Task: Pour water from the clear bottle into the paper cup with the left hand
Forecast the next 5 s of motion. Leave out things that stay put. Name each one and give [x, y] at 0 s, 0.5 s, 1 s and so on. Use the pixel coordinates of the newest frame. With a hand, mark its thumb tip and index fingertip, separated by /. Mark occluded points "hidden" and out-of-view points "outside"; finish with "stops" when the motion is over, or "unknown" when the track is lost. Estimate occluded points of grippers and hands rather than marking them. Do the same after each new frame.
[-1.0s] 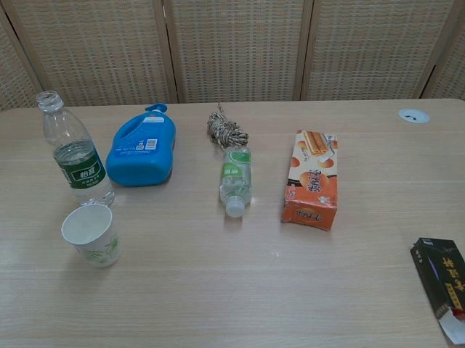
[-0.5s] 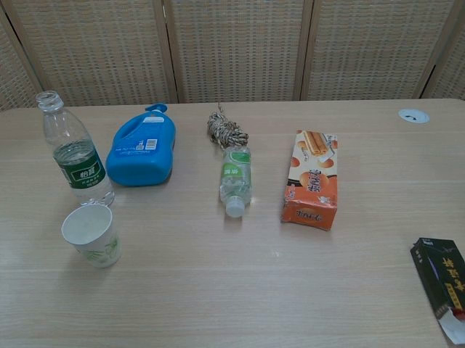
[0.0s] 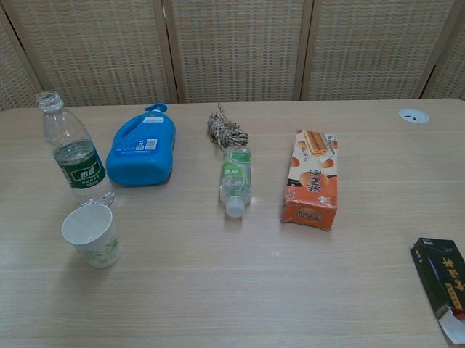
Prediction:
clear water bottle with dark green label: [76, 153] [76, 153] [77, 153] [82, 153] [81, 145] [69, 126] [30, 121] [11, 157] [12, 194] [14, 201] [16, 198]
five-fingered robot hand: outside [60, 170]/[64, 116] [87, 168]/[85, 115] [103, 161]/[96, 114] [101, 147]/[93, 113] [90, 127]/[87, 109] [51, 134]/[59, 116] [20, 183]/[26, 163] [15, 219]/[27, 201] [16, 224]/[31, 206] [18, 219]/[34, 202]

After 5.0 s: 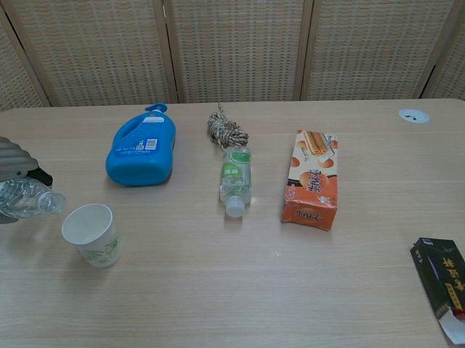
clear water bottle with dark green label: [16, 198] [20, 194] [23, 191] [23, 190] [20, 159] [52, 145] [63, 154] [64, 160] stops
five-fingered robot hand: [18, 219]/[34, 202] [21, 214]/[39, 198] [24, 212]/[41, 196] [28, 215]/[43, 194] [41, 177]/[52, 158] [76, 150]/[77, 135] [85, 157]/[87, 138] [82, 168]/[85, 128] [65, 174]/[68, 114] outside outside

